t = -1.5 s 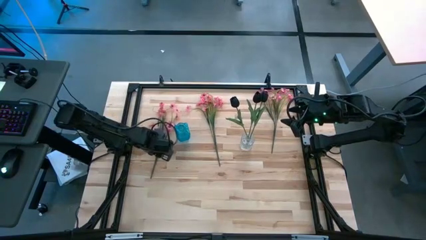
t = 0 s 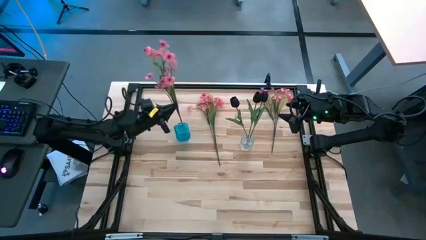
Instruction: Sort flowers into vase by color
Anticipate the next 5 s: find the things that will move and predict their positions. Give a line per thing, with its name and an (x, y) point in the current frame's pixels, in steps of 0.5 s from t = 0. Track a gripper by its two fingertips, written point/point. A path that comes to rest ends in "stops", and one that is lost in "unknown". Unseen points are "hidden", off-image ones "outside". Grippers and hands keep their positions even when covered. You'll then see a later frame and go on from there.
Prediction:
pink flower sprig: (166, 76) (173, 86) (180, 96) (185, 104) stops
pink flower bunch: (211, 121) (211, 121) (211, 121) (211, 121) (211, 121) (211, 121) (211, 121) (211, 121) (210, 122) (208, 123) (212, 141)
robot's left gripper: (177, 105)/(177, 105) (178, 109)/(178, 109) (175, 109)/(179, 115) (164, 110)/(169, 116) (170, 136)/(173, 141) (171, 133)/(175, 139) (163, 128)/(163, 136) (160, 126)/(160, 134) (160, 125)/(161, 133) (160, 124)/(161, 132) (158, 119)/(157, 127)
robot's right gripper: (278, 115)/(286, 106) (278, 115)/(286, 106) (278, 114)/(286, 106) (276, 114)/(283, 107) (267, 149)/(272, 140) (246, 199)/(249, 190) (215, 181)/(226, 174) (210, 154)/(222, 150) (210, 150)/(221, 146) (224, 150)/(225, 150) (229, 166)/(229, 166)

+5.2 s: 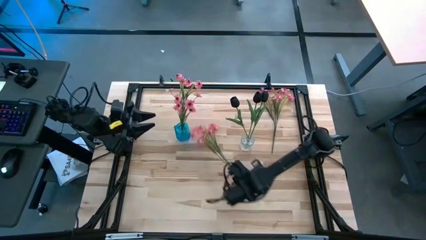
pink flower bunch: (214, 148) (200, 165) (193, 135) (161, 108) (137, 107) (133, 108) (132, 108) (131, 106) (131, 103) (131, 100) (132, 97)
robot's left gripper: (156, 116)/(156, 124) (155, 113)/(155, 122) (150, 108)/(149, 117) (171, 120)/(171, 131) (178, 124)/(176, 137) (179, 128)/(178, 140) (181, 128)/(180, 136) (176, 126)/(175, 132) (178, 129)/(177, 133) (176, 127)/(176, 127) (156, 113)/(156, 113)
robot's right gripper: (237, 174)/(237, 173) (246, 190)/(246, 190) (234, 172)/(234, 172) (208, 141)/(208, 140) (189, 140)/(189, 139) (184, 140)/(184, 140) (182, 143)/(182, 142) (183, 141)/(183, 141) (182, 140)/(182, 139) (182, 140)/(183, 136) (199, 136)/(202, 121)

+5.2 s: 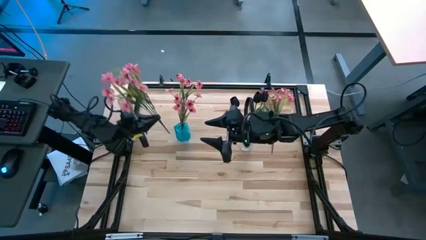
pink flower bunch: (132, 95) (136, 98) (146, 95) (149, 97) (156, 107) (161, 106) (162, 107) stops
robot's left gripper: (160, 116)/(160, 116) (167, 115)/(167, 115) (171, 114)/(171, 114) (172, 116)/(173, 117) (171, 116)/(173, 121) (161, 121)/(163, 128) (153, 136)/(151, 141) (167, 148)/(162, 156) (167, 142)/(164, 152) (172, 120)/(173, 130) (172, 116)/(175, 126)
robot's right gripper: (202, 138)/(206, 124) (202, 139)/(206, 125) (202, 139)/(207, 125) (202, 136)/(207, 122) (202, 131)/(208, 118) (208, 126)/(214, 114) (223, 142)/(230, 131) (248, 148)/(259, 140) (266, 169)/(278, 168) (272, 145)/(283, 146) (274, 132)/(283, 134)

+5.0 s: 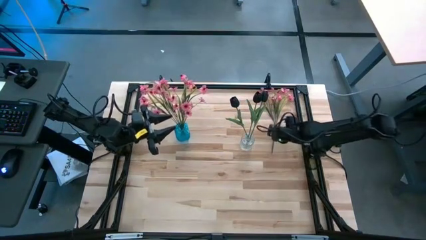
pink flower bunch: (276, 112) (276, 112) (276, 113) (288, 82) (263, 74) (213, 82) (173, 104) (158, 113) (150, 117) (141, 116) (136, 111)
robot's left gripper: (172, 116)/(175, 126) (172, 116)/(175, 126) (172, 117)/(174, 127) (164, 109)/(166, 119) (162, 106)/(164, 116) (175, 114)/(177, 125) (191, 119)/(191, 132) (196, 124)/(195, 137) (196, 131)/(196, 131) (179, 120)/(179, 120) (167, 128)/(167, 128)
robot's right gripper: (274, 132)/(283, 134) (273, 129)/(279, 131) (276, 131)/(277, 131) (280, 110)/(280, 110) (282, 79)/(282, 79) (228, 115)/(228, 115) (199, 133)/(199, 133) (191, 138)/(191, 138) (190, 135)/(190, 135) (196, 121)/(196, 113) (214, 108)/(218, 91)

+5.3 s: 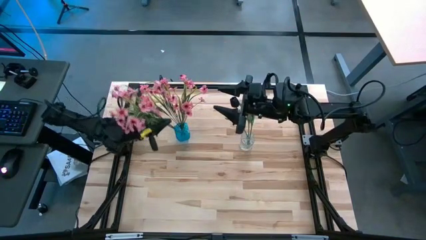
pink flower bunch: (138, 111) (138, 107) (148, 109) (156, 110) (162, 114) (164, 117) (165, 120) stops
robot's left gripper: (171, 121)/(171, 121) (167, 114)/(167, 114) (173, 116)/(173, 116) (177, 117)/(177, 119) (173, 116)/(177, 123) (171, 122)/(175, 130) (158, 121)/(161, 130) (144, 124)/(147, 132) (150, 121)/(150, 122) (154, 130)/(154, 130) (163, 135)/(163, 135)
robot's right gripper: (214, 107)/(218, 90) (214, 108)/(218, 92) (214, 109)/(218, 93) (214, 109)/(218, 93) (214, 110)/(218, 94) (214, 111)/(218, 95) (215, 112)/(219, 96) (231, 108)/(234, 92) (234, 109)/(237, 93) (235, 108)/(237, 99) (237, 112)/(238, 111)

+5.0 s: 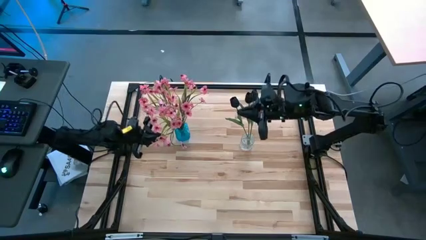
robot's right gripper: (237, 112)/(238, 111) (252, 132)/(252, 132) (272, 131)/(272, 131) (275, 132)/(275, 132) (272, 142)/(272, 142) (272, 142)/(272, 142) (270, 145)/(270, 145) stops

